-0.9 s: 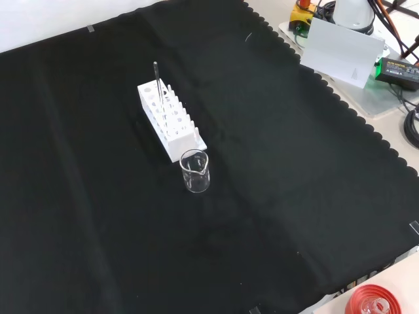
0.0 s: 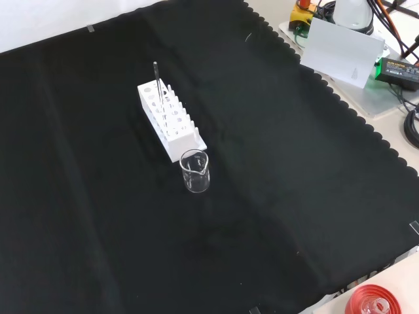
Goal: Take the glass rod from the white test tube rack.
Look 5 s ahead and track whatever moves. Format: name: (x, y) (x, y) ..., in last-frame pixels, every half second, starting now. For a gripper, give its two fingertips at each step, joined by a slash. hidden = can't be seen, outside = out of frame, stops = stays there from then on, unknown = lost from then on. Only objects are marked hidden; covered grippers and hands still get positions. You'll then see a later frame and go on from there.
robot gripper: outside outside outside outside outside outside outside (130, 17)/(168, 22) (133, 33)/(170, 36) (137, 50)/(172, 49) (142, 64)/(175, 61)

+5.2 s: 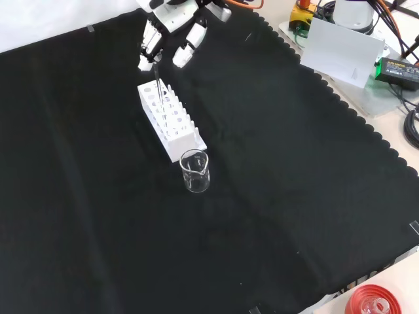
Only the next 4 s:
clear glass rod: (161, 98) (165, 97) (164, 100) (162, 99) (160, 97) (159, 89) (162, 75) (172, 60) (180, 56)
robot gripper: (145, 69)/(177, 65) (155, 78)/(178, 71) (147, 83)/(168, 76) (152, 81)/(163, 74) (154, 77)/(161, 73) (154, 66)/(162, 65) (160, 48)/(168, 47) (174, 29)/(183, 28) (182, 23)/(192, 23)

